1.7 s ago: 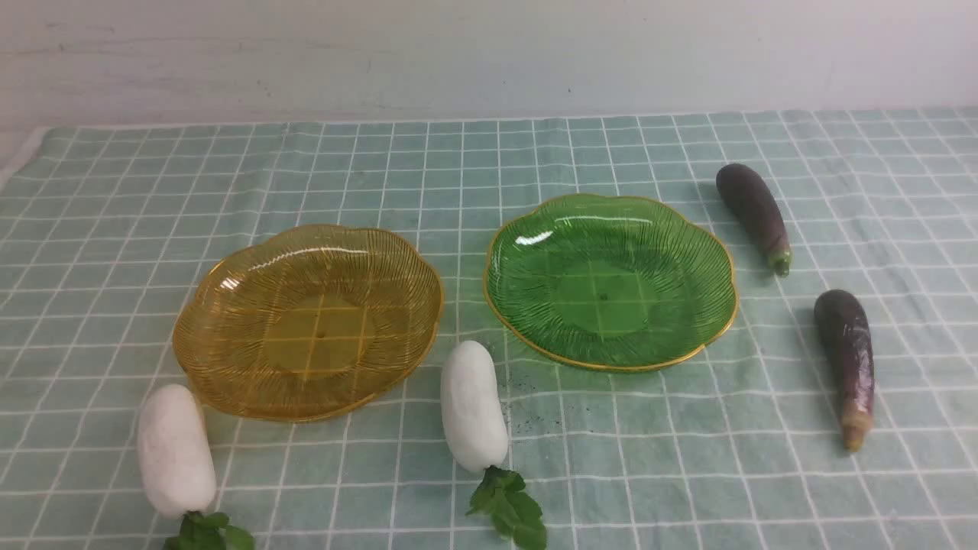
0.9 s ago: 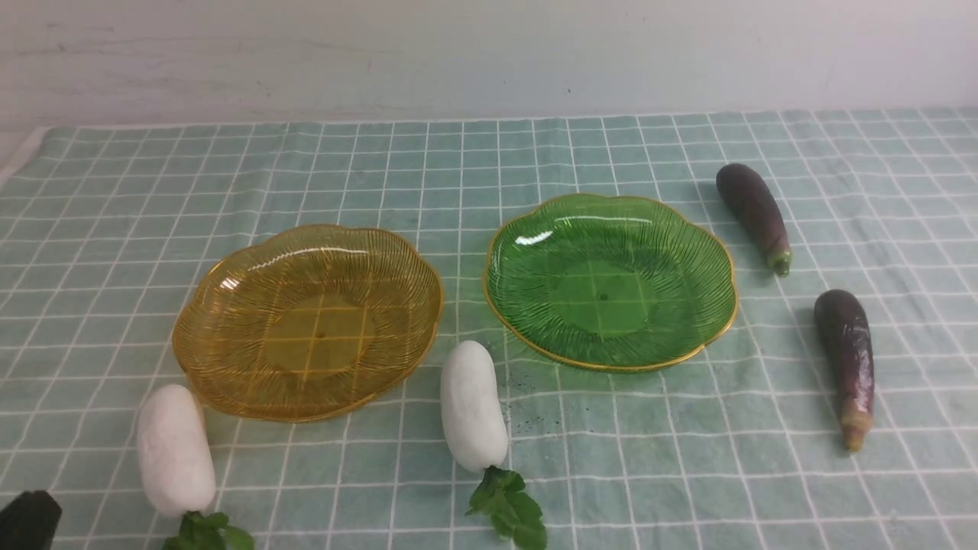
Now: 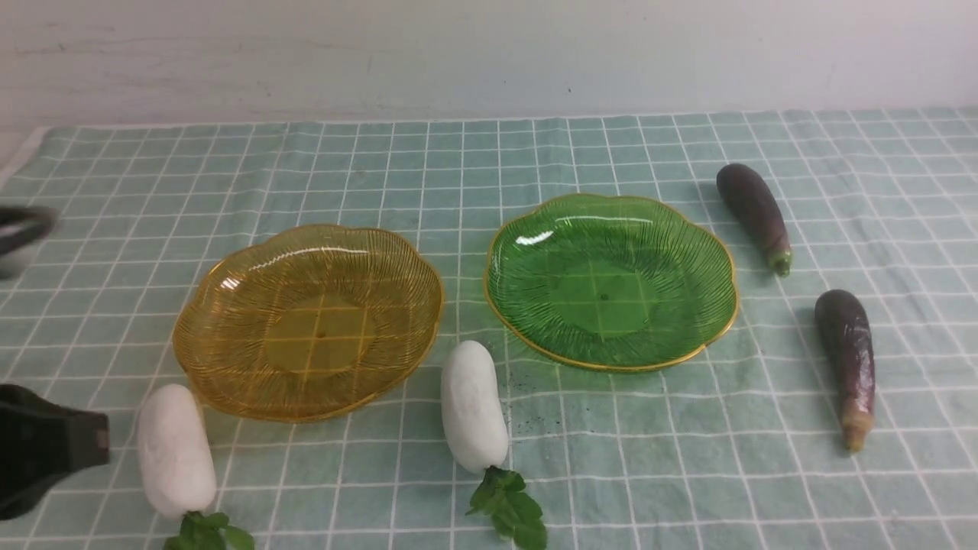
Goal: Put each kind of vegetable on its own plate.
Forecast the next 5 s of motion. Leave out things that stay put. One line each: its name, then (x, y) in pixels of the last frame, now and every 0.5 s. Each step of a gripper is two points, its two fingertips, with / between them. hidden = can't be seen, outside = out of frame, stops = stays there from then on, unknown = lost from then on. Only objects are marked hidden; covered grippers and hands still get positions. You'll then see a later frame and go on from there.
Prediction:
white radish with green leaves: (180, 463) (180, 463) (180, 463) (156, 443) (183, 392) (255, 328) (329, 325) (322, 328) (316, 330) (315, 330) (307, 332)
white radish with green leaves: (481, 431) (481, 431) (481, 431) (481, 431) (481, 431) (481, 431) (481, 431) (481, 431) (463, 415) (390, 329) (355, 304)
robot's left gripper: (88, 425)/(88, 425) (126, 444)/(128, 444) (141, 452)/(197, 442) (154, 496)/(210, 483) (213, 278)/(269, 272) (226, 307)/(288, 306) (383, 333)/(390, 334) (449, 399)/(488, 402) (441, 433)/(500, 434) (367, 257)/(421, 257) (351, 305)/(397, 303)
robot's right gripper: outside outside (930, 383)/(930, 383) (914, 384)/(914, 384) (915, 370)/(915, 370) (915, 365)/(915, 365) (913, 374)/(913, 374) (913, 374)/(913, 374) (913, 374)/(913, 374) outside (928, 344)/(973, 348)

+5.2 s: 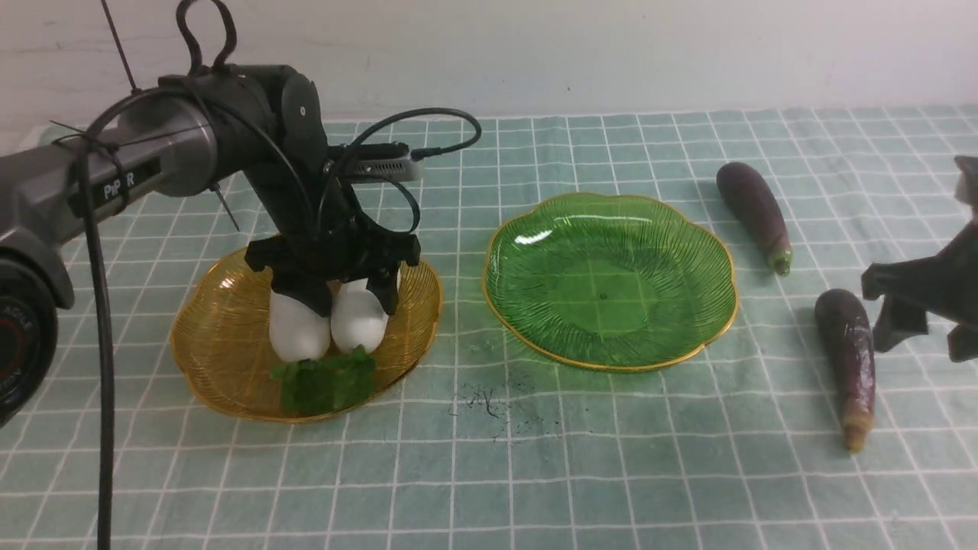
purple eggplant with tan stem: (848, 364) (750, 294) (652, 225) (584, 274) (567, 293) stops
purple eggplant with green stem: (755, 214) (755, 214) (755, 214) (755, 214) (755, 214) (744, 147) (721, 131) (681, 217) (637, 273) (631, 275) (642, 270)
robot's left gripper: (331, 304)/(390, 304) (352, 188)/(359, 188) (277, 251)/(277, 251) (234, 327)/(234, 327) (229, 341)/(229, 341) (221, 334)/(221, 334) (195, 314)/(195, 314) (102, 334)/(102, 334) (78, 393)/(78, 393) (129, 386)/(129, 386) (122, 363)/(122, 363)
robot's right gripper: (873, 344)/(946, 353) (841, 378)/(874, 383) (675, 219)/(705, 225) (592, 246)/(647, 239) (747, 178)/(794, 183) (754, 232)/(783, 237) (646, 177)/(677, 178) (634, 225)/(690, 223) outside outside outside

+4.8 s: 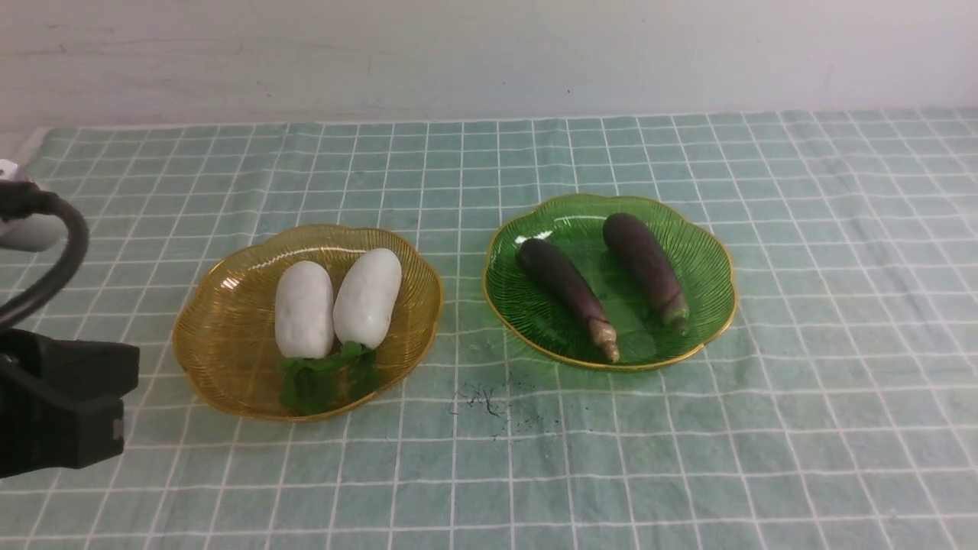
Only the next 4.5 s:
purple eggplant with green stem: (646, 267) (632, 275) stops
robot's left gripper: (131, 369)/(131, 369) (61, 413)/(61, 413) (45, 453)/(45, 453) (63, 548)/(63, 548) outside stops

